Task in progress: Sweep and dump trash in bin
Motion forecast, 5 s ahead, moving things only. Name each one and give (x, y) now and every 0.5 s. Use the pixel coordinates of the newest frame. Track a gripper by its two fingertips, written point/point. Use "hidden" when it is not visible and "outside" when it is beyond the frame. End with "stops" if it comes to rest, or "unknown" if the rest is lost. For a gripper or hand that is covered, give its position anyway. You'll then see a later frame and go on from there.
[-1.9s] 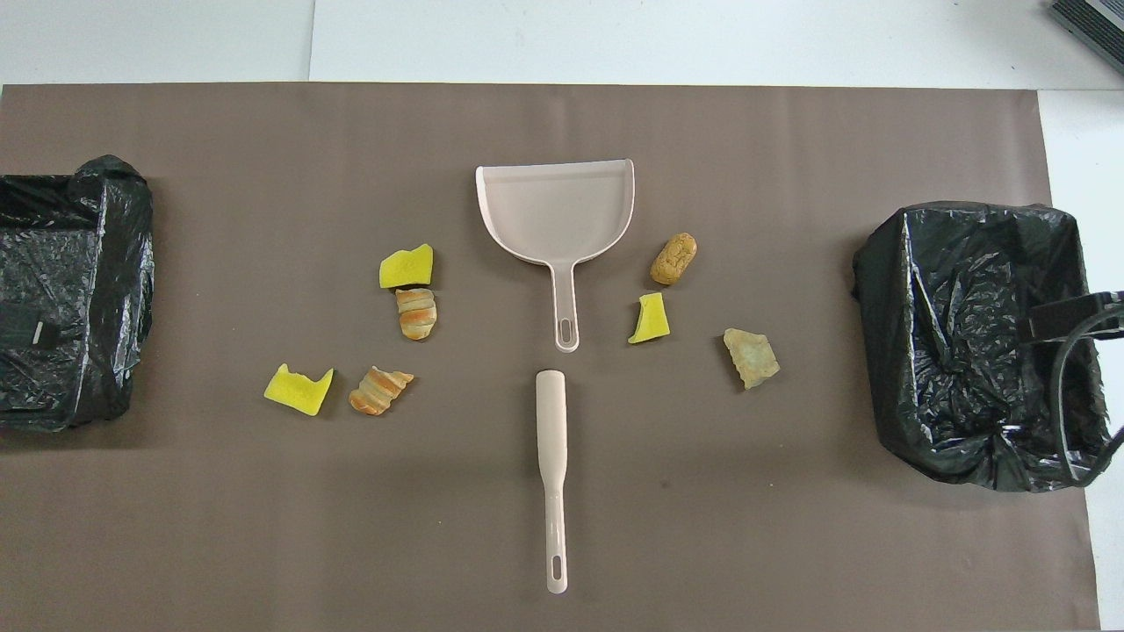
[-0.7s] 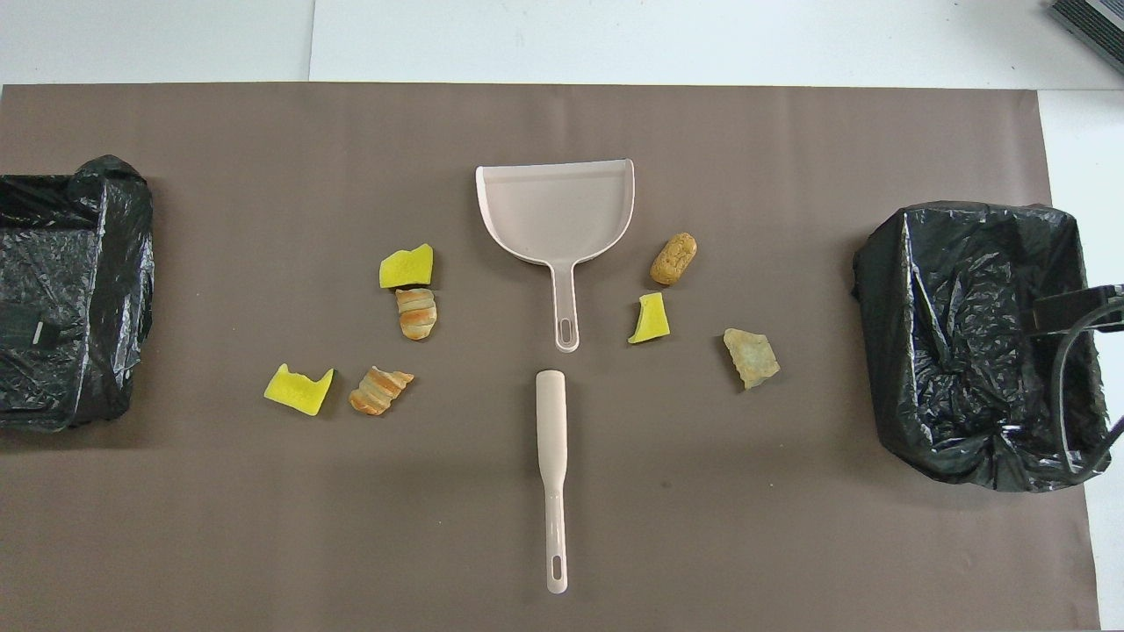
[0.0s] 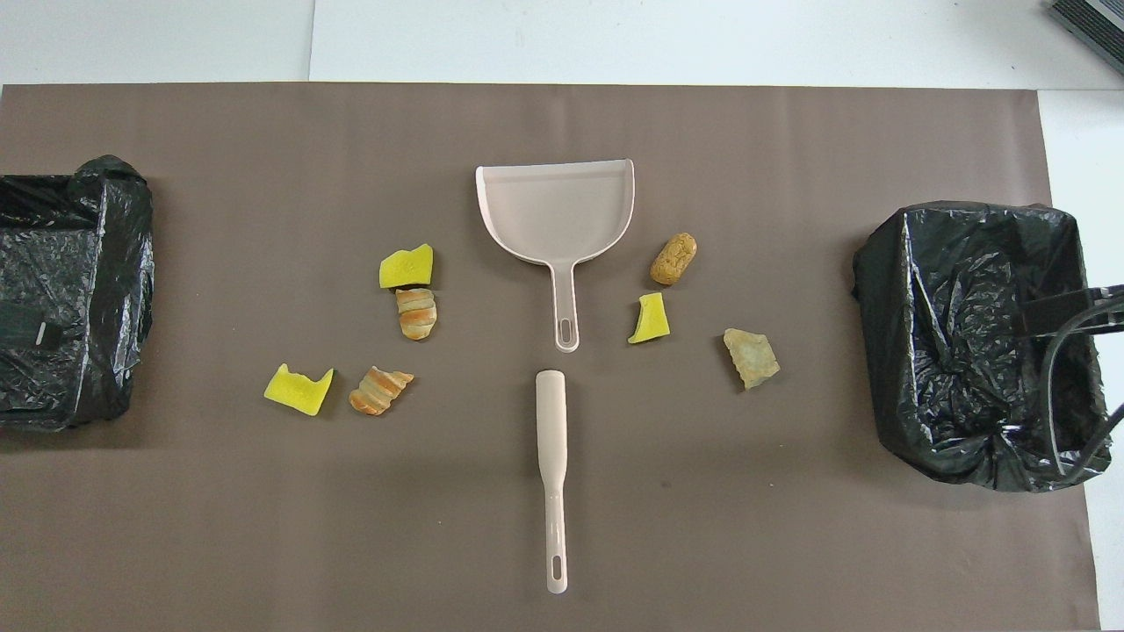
beige hand brush: (553, 478) (553, 478) (553, 478) (553, 478) (553, 478) (553, 478) (553, 478) (536, 470) (452, 407) (368, 362) (314, 300)
yellow and green sponge piece: (406, 267) (406, 267) (406, 267) (406, 267) (406, 267) (406, 267) (406, 267) (406, 267) (400, 259) (393, 250) (390, 246)
striped bread piece: (416, 312) (416, 312) (416, 312) (416, 312) (416, 312) (416, 312) (416, 312) (416, 312) (396, 305) (386, 300) (386, 300)
robot's left gripper: (68, 339)/outside (277, 414)/(180, 398) (461, 475)/(376, 463) (557, 503)/(482, 491) (590, 533)/(522, 522) (582, 533)/(530, 525) (568, 535)/(535, 530) (544, 534)/(525, 532) (465, 448)/(446, 452) (389, 407)/(370, 414) (350, 350)/(331, 358)
robot's right gripper: (1113, 318)/(1019, 326) (1110, 320)/(1017, 328) (1109, 322)/(1016, 329) (1105, 327)/(1012, 334) (1104, 328)/(1012, 335) (1104, 328)/(1012, 335) (1103, 328)/(1011, 336) (1102, 328)/(1010, 336) (1020, 315)/(925, 318) (806, 287)/(724, 279) (656, 295)/(586, 290)

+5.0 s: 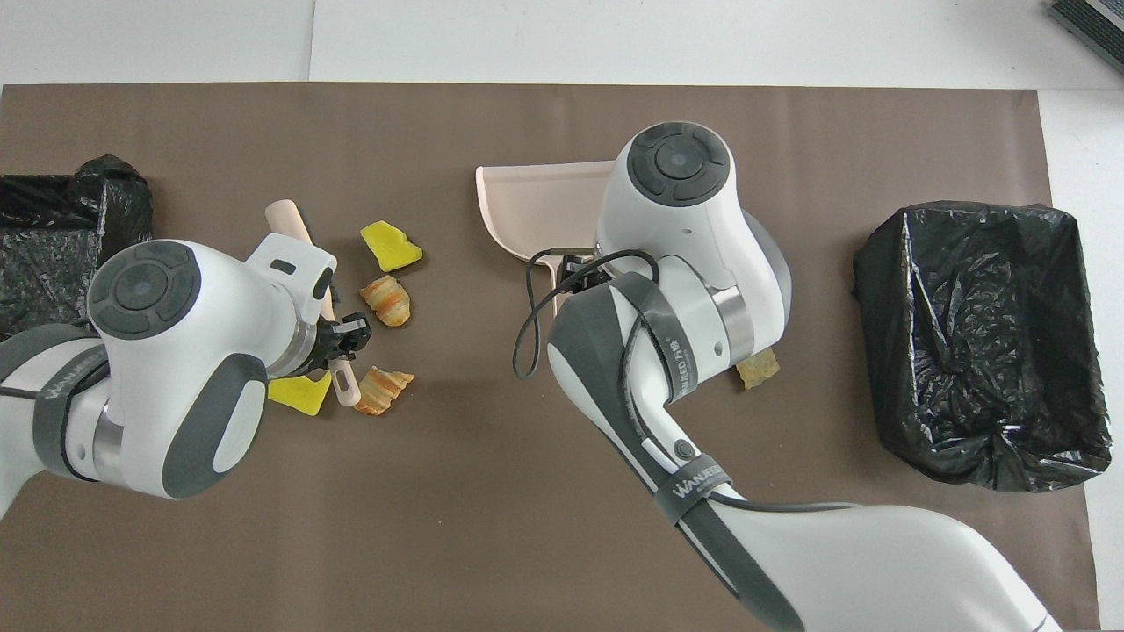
beige dustpan: (557, 230) (557, 230) (557, 230) (557, 230) (559, 230) (551, 211) (562, 295) (561, 348) (553, 365) (539, 375) (529, 381)
beige hand brush: (314, 300) (321, 260) (349, 241) (384, 254) (402, 283) (393, 341) (341, 376) (291, 399) (241, 432) (259, 431) (325, 421)
yellow and green sponge piece: (390, 246) (390, 246) (392, 246) (409, 267) (406, 295) hidden (376, 363) (376, 363) (376, 363) (384, 362) (427, 356)
striped bread piece: (386, 300) (386, 300) (386, 300) (390, 305) (381, 323) hidden (353, 370) (353, 370) (353, 370) (360, 369) (404, 367)
notched yellow sponge piece: (299, 390) (299, 390) (299, 390) (299, 390) (299, 390) (299, 390) hidden (299, 390) (299, 390) (313, 387) (368, 386)
striped bread piece: (379, 390) (379, 390) (379, 390) (379, 390) (379, 390) (371, 413) (368, 420) (367, 421) (367, 421) (367, 421) (387, 426)
robot's left gripper: (350, 350)/(331, 358) (371, 295)/(356, 305) (403, 266)/(391, 277) (424, 274)/(413, 285) (434, 332)/(422, 344) (416, 387)/(403, 400) (370, 414)/(353, 427) (293, 458)/(272, 466) (239, 493)/(217, 497) (284, 478)/(263, 480) (381, 467)/(363, 468)
robot's right gripper: (656, 295)/(586, 290) (603, 300)/(538, 296) (596, 299)/(542, 297) (588, 302)/(551, 304) (588, 304)/(567, 307) (640, 283)/(621, 295) (673, 335)/(662, 355) (667, 380)/(661, 402) (646, 377)/(642, 399) (627, 389)/(623, 411) (625, 391)/(620, 413)

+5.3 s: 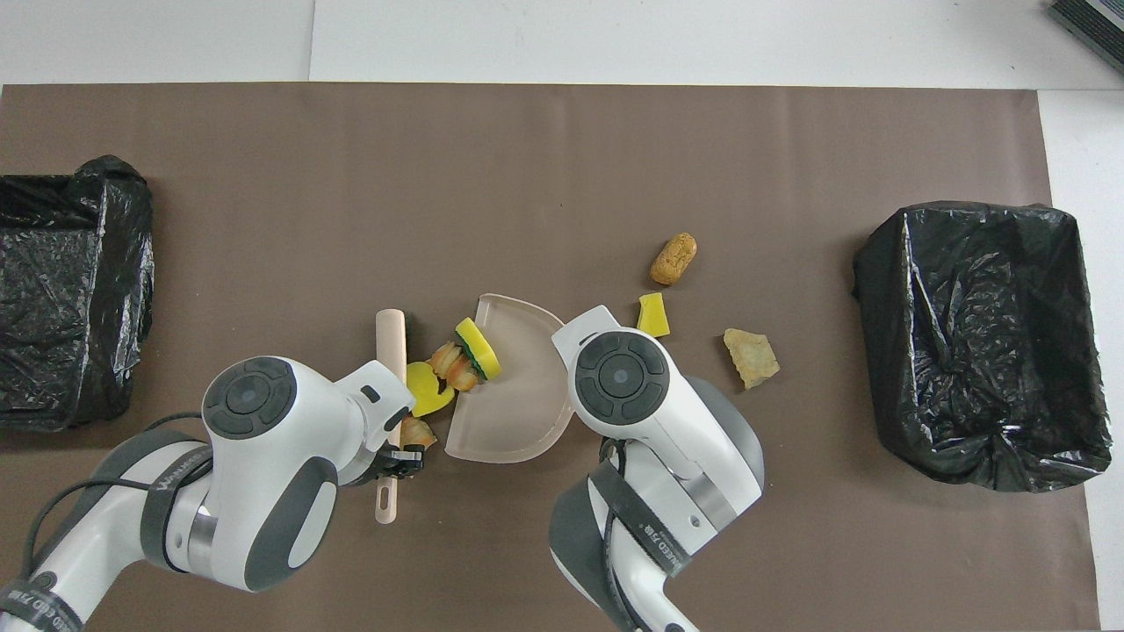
beige dustpan: (527, 381) (527, 381) (533, 381) (541, 380) (544, 379) (544, 379) (544, 379) (549, 373) (562, 357) (615, 318) (840, 291)
beige hand brush: (390, 414) (447, 417) (409, 470) (374, 515) (413, 487) (468, 453) (484, 454) (454, 470) (440, 479) (458, 507) (498, 554)
yellow and green sponge piece: (476, 348) (541, 347) (551, 346) (555, 342) (559, 341) (552, 342) (541, 340) (544, 331) (562, 317) (623, 278) (857, 251)
striped bread piece: (455, 365) (504, 369) (517, 372) (521, 370) (523, 370) (540, 372) (563, 372) (568, 364) (583, 351) (640, 318) (869, 300)
notched yellow sponge piece: (427, 388) (487, 399) (501, 405) (505, 408) (508, 407) (523, 409) (541, 412) (544, 407) (556, 393) (606, 359) (826, 340)
striped bread piece: (413, 432) hidden hidden (418, 437) (438, 416) (488, 384) (520, 379) (524, 374) (537, 359) (588, 321) (804, 293)
robot's left gripper: (427, 468)/(409, 468) (458, 476)/(439, 475) (421, 534)/(401, 542) (399, 564)/(381, 576) (458, 526)/(440, 534) (494, 489)/(476, 493) (512, 510)/(493, 512) (462, 523)/(441, 525) (453, 545)/(432, 546) (501, 595)/(480, 597) (530, 626)/(511, 627)
robot's right gripper: (625, 391)/(620, 413) (625, 391)/(620, 412) (627, 387)/(623, 409) (638, 365)/(638, 387) (638, 365)/(638, 387) (638, 365)/(638, 387) (638, 365)/(638, 387) (638, 365)/(638, 387) (674, 345)/(671, 368) (816, 302)/(809, 326) (1069, 309)/(1061, 334)

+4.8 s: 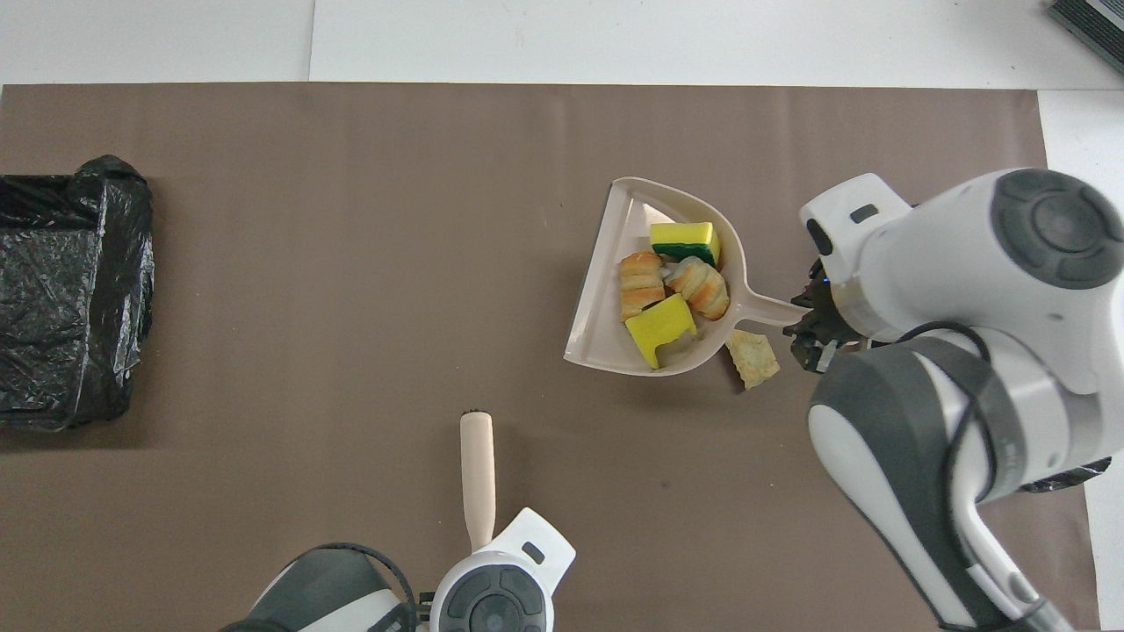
beige dustpan: (674, 281) (1061, 305) (1122, 327) (1122, 338) (1122, 344) (1122, 339) (1122, 324) (1063, 285) (919, 254) (773, 258) (597, 272)
beige hand brush: (481, 535) (520, 579) (518, 581) (527, 554) stops
yellow and green sponge piece: (685, 242) (1087, 263) hidden hidden (1080, 308) (1014, 305) (995, 294) (987, 290) hidden hidden (987, 290)
striped bread piece: (699, 286) (1096, 318) hidden hidden (1062, 336) (983, 332) (982, 333) (982, 334) (982, 334) hidden (982, 334)
notched yellow sponge piece: (660, 328) (1047, 355) (1122, 377) (1115, 388) (1069, 389) (1024, 388) (1024, 392) (1024, 393) (1024, 393) hidden (1024, 393)
striped bread piece: (641, 284) (1022, 305) (1117, 325) (1106, 340) (1062, 351) (1037, 360) (1039, 364) (1040, 365) (1040, 365) hidden (1040, 365)
robot's left gripper: (524, 615)/(504, 616) (532, 630)/(513, 630) (531, 630)/outside (551, 551)/(493, 556) (455, 399)/(374, 397) (280, 309)/(180, 305) (166, 321)/(58, 312) (157, 323)/(50, 314) (158, 328)/(51, 316) (148, 340)/(42, 327) (135, 334)/(29, 323)
robot's right gripper: (956, 294)/(949, 320) outside outside outside outside outside outside outside (1021, 336)/(993, 352) (798, 360)/(771, 365) (622, 358)/(597, 358)

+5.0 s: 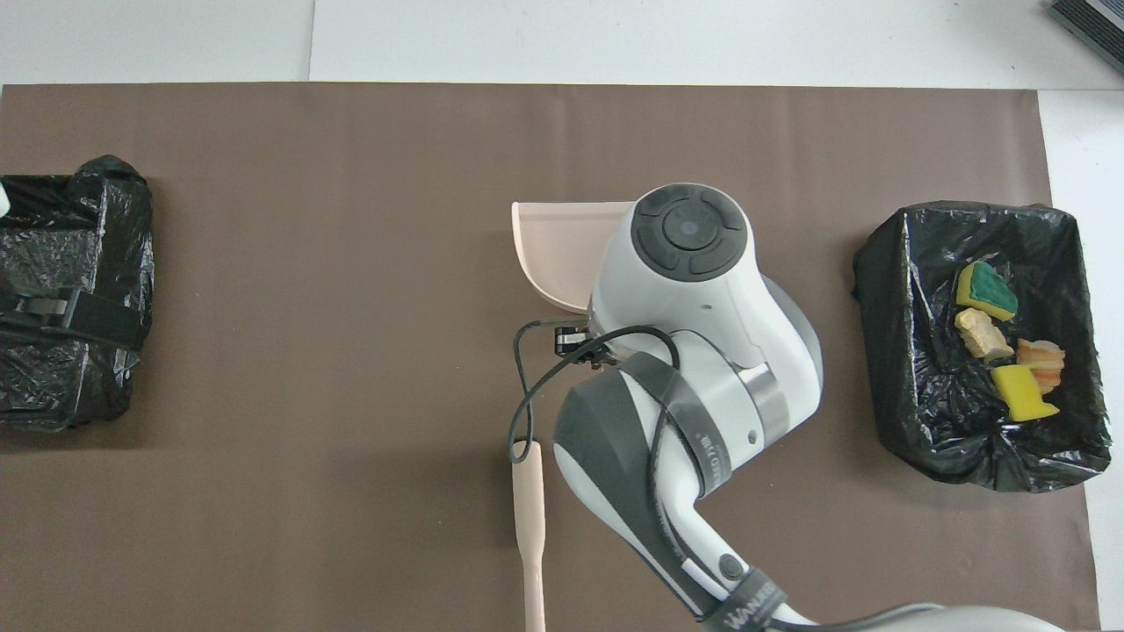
beige dustpan: (597, 272) (506, 276) (508, 262) (508, 267) (508, 267) (508, 267) (508, 267) (508, 267) (508, 267) (513, 266) (516, 279)
beige hand brush: (530, 549) (530, 549) (530, 549) (530, 549) (530, 549) (530, 549) (530, 549) (533, 549) (545, 547) (585, 536) (687, 488)
robot's left gripper: (135, 334)/(29, 323) (130, 322)/(25, 313) (127, 317)/(21, 308) (139, 301)/(33, 289) (222, 285)/(123, 267) (412, 294)/(329, 276) (502, 310)/(433, 294) (520, 329)/(455, 316) (538, 340)/(477, 326) (512, 325)/(490, 319) (473, 333)/(452, 322)
robot's right gripper: (622, 358)/(597, 358) (513, 357)/(491, 356) (517, 340)/(495, 339) (539, 357)/(481, 357) (581, 457)/(502, 458) (582, 586)/(506, 592) (569, 617)/(499, 622) (556, 616)/(521, 618) (556, 616)/(536, 617) (648, 600)/(627, 600) (779, 514)/(757, 515)

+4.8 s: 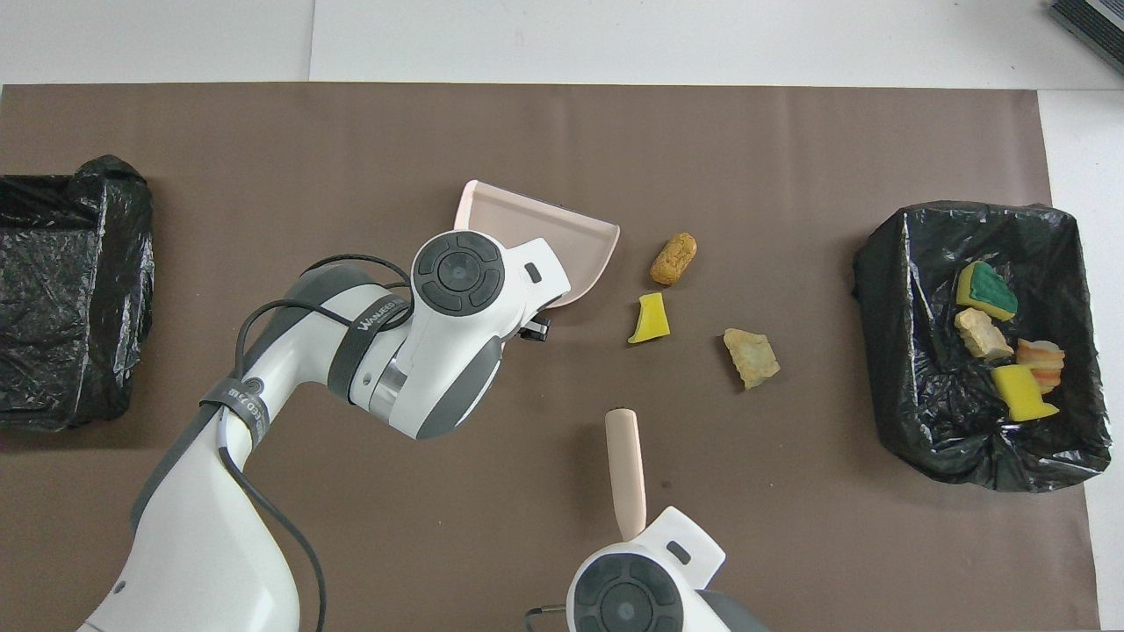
beige dustpan: (523, 263) (505, 299) (499, 330) (513, 348) (524, 358) (525, 360) (526, 359) (523, 349) stops
beige hand brush: (634, 523) (758, 440) (799, 397) (725, 406) (644, 412) (629, 407) (715, 378) (790, 288) (691, 327) (611, 362) (581, 378)
brown oval nugget: (673, 258) (673, 258) (673, 258) (673, 258) (673, 258) (673, 258) (673, 258) (673, 258) (619, 289) (588, 307) hidden
pale tan food scrap: (750, 358) (750, 358) (737, 360) (681, 366) (606, 377) (566, 386) (572, 385) (562, 370) (562, 370) (557, 372) (550, 374)
robot's left gripper: (496, 332)/(475, 325) (449, 344)/(430, 328) (438, 361)/(428, 339) (456, 370)/(450, 347) (458, 385)/(454, 362) (457, 384)/(453, 361) (457, 382)/(453, 359) stops
robot's right gripper: (714, 561)/(692, 561) (837, 467)/(815, 469) (821, 445)/(802, 448) (745, 460)/(726, 463) (657, 466)/(639, 469) (617, 482)/(599, 486) (738, 449)/(718, 454) (828, 347)/(810, 354) (735, 359)/(719, 365) (623, 431)/(606, 435) (609, 437)/(592, 441)

